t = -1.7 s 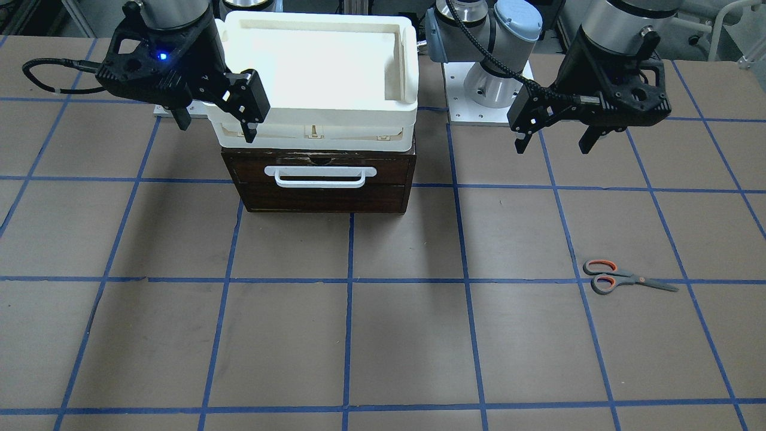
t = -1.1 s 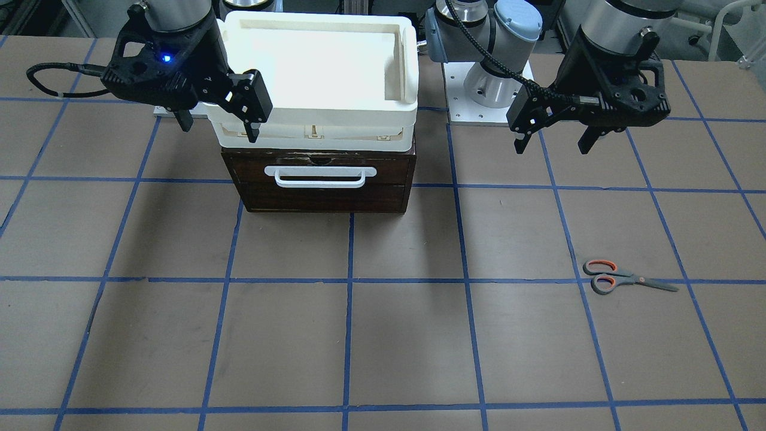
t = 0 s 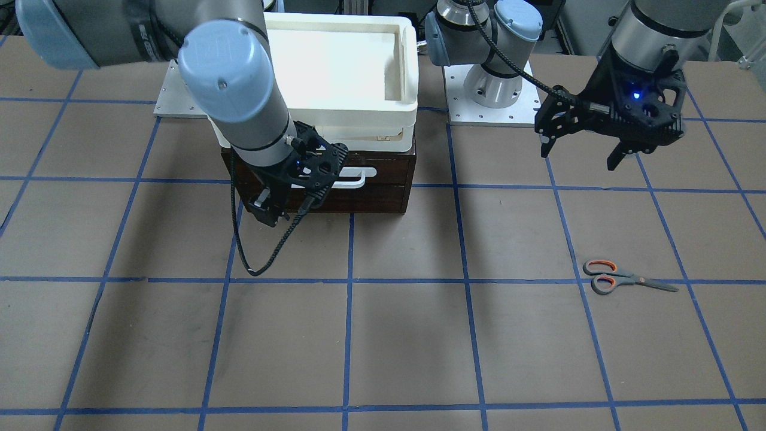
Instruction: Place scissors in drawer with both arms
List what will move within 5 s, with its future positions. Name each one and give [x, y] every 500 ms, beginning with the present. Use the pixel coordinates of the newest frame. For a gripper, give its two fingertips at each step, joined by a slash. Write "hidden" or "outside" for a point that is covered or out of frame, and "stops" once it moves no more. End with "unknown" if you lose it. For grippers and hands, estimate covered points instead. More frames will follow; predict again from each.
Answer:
robot's left gripper: [612, 168]/[552, 155] [690, 192]/[636, 164] [711, 230]/[666, 193] [706, 271]/[679, 228] [670, 296]/[660, 254] [642, 298]/[637, 259] [640, 294]/[636, 256] [632, 291]/[628, 253] [627, 288]/[623, 253] [628, 280]/[625, 263] [627, 278]/[625, 265]
robot's right gripper: [309, 168]/[285, 212] [309, 171]/[302, 219] [310, 168]/[311, 215] [316, 172]/[317, 218] [325, 170]/[325, 213] [323, 173]/[324, 211] [317, 169]/[318, 206] [314, 167]/[315, 202] [312, 173]/[313, 199] [312, 178]/[313, 206] [314, 187]/[315, 214]

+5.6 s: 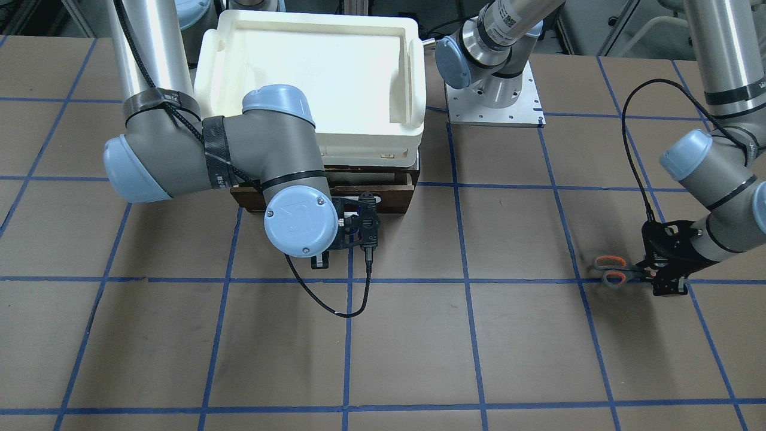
orange and grey scissors: [634, 273] [638, 270] [641, 268] [645, 265] [632, 257] [617, 249] [599, 239] [580, 229] [554, 218] [497, 207] [440, 196]
wooden drawer with white handle: [324, 175] [324, 183] [324, 191] [323, 199] [323, 205] [323, 210] stops
robot's left gripper: [639, 281]/[636, 267] [645, 279]/[642, 265] [653, 277]/[649, 263] [653, 273]/[650, 259] [648, 269]/[645, 254] [631, 260]/[627, 245] [605, 247]/[602, 231] [584, 236]/[581, 221] [576, 230]/[573, 214] [517, 217]/[514, 200] [450, 204]/[446, 188]
robot's right gripper: [318, 205]/[319, 233] [319, 217]/[320, 244] [320, 231]/[320, 258] [320, 245]/[321, 272] [321, 256]/[321, 282] [321, 263]/[322, 289] [321, 267]/[321, 294] [318, 269]/[318, 298] [317, 256]/[315, 308] [289, 210]/[279, 266] [238, 139]/[201, 186]

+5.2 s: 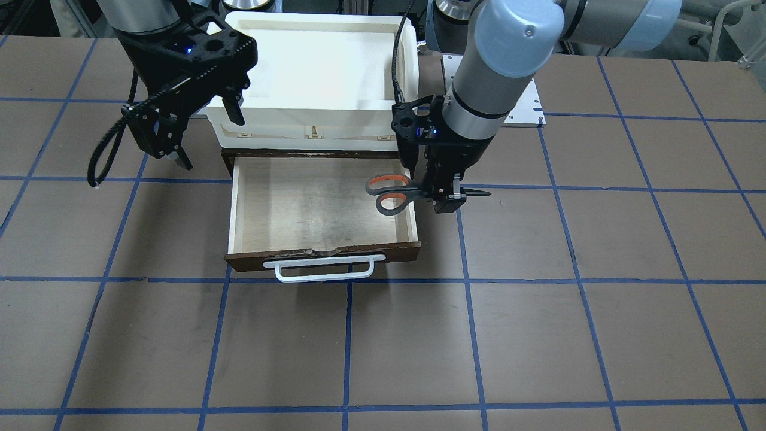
orange and grey scissors: [421, 193] [363, 195] [347, 199] [335, 203] [328, 207] stops
robot's left gripper: [431, 202]/[428, 185] [373, 202]/[370, 186] [345, 210]/[343, 195] [335, 211]/[334, 197] [335, 210]/[333, 196] [337, 215]/[333, 187] [346, 219]/[340, 179] [372, 228]/[362, 187] [466, 247]/[440, 206] [520, 221]/[467, 192] [545, 180]/[486, 171]
robot's right gripper: [237, 126]/[191, 168] [243, 117]/[178, 137] [241, 118]/[174, 124] [236, 118]/[170, 118] stops

